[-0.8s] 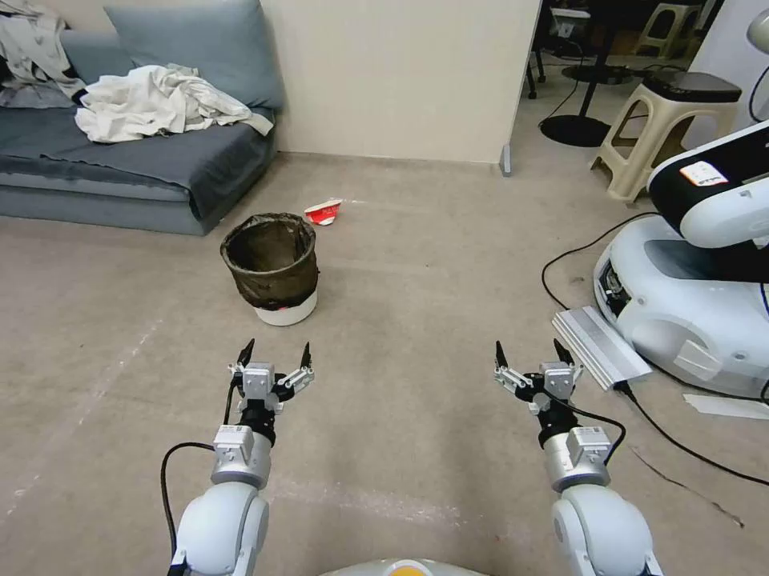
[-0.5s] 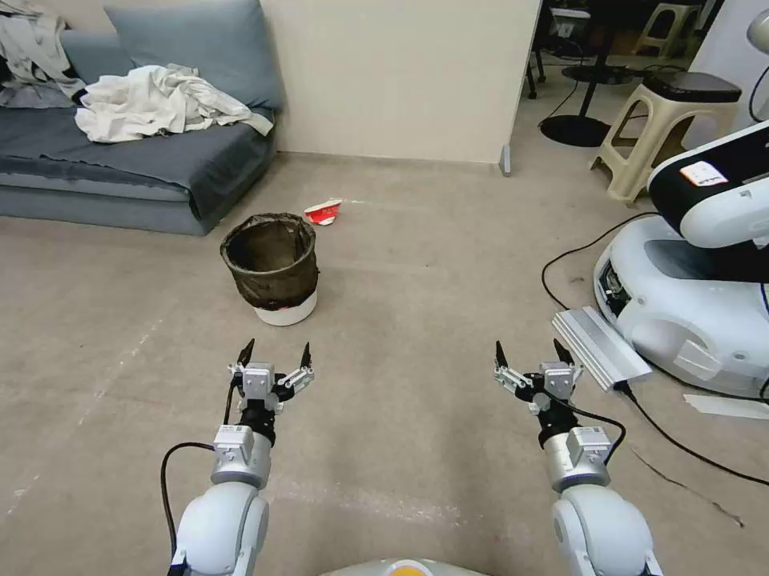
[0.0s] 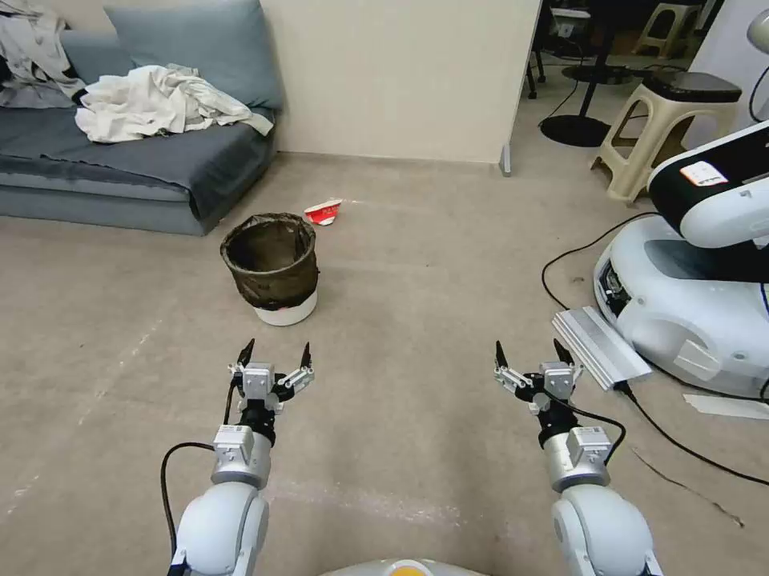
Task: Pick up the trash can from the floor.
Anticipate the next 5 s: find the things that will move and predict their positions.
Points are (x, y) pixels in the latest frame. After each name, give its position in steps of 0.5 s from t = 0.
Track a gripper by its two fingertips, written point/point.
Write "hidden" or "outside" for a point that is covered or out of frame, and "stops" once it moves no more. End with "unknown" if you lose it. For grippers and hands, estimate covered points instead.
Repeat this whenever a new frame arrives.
trash can with black liner: (274, 268) (274, 268) (274, 268) (276, 268) (328, 260) (371, 255) (373, 256) (372, 281) (370, 311) (368, 341) (368, 350)
robot's left gripper: (255, 340)/(310, 343) (247, 333)/(305, 332) (235, 329)/(297, 326) (225, 333)/(288, 328) (222, 333)/(285, 328) (216, 330)/(280, 325) (214, 331)/(278, 325) (210, 330)/(275, 324) (208, 330)/(273, 324) (210, 331)/(274, 325) (221, 331)/(281, 325)
robot's right gripper: (555, 336)/(498, 338) (592, 324)/(528, 320) (599, 313)/(534, 309) (601, 307)/(535, 304) (603, 306)/(537, 303) (602, 305)/(536, 303) (592, 304)/(528, 304) (589, 304)/(526, 305) stops

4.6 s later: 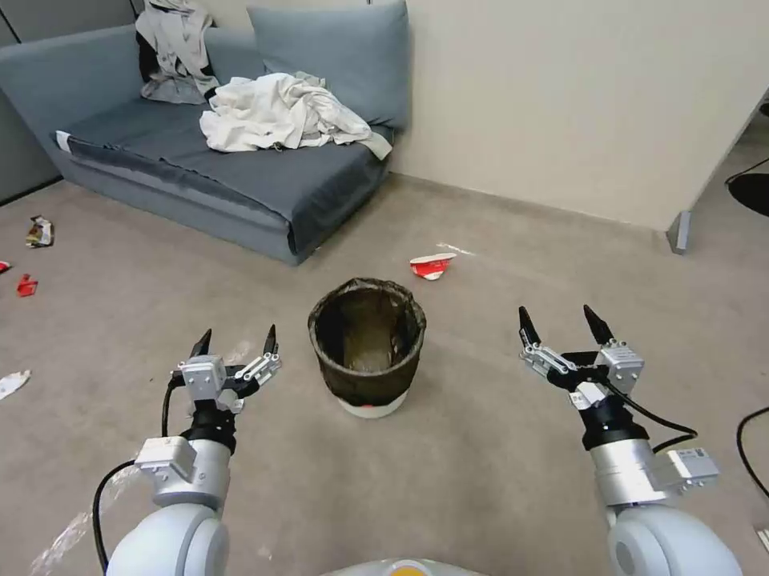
trash can with black liner: (368, 347) (368, 350) (368, 354) (368, 358) (365, 358) (363, 359) (361, 360) (360, 356) (356, 338) stops
robot's left gripper: (212, 331)/(275, 325) (232, 335)/(289, 327) (276, 334)/(322, 328) (291, 340)/(335, 335) (290, 352)/(332, 346) (294, 355)/(326, 350) (309, 350)/(318, 348) (311, 341)/(312, 340) (299, 323)/(300, 323) (293, 324)/(295, 324) (295, 328)/(296, 327)
robot's right gripper: (588, 302)/(524, 304) (586, 300)/(522, 302) (595, 305)/(531, 305) (604, 310)/(538, 309) (604, 311)/(538, 310) (602, 311)/(537, 310) stops

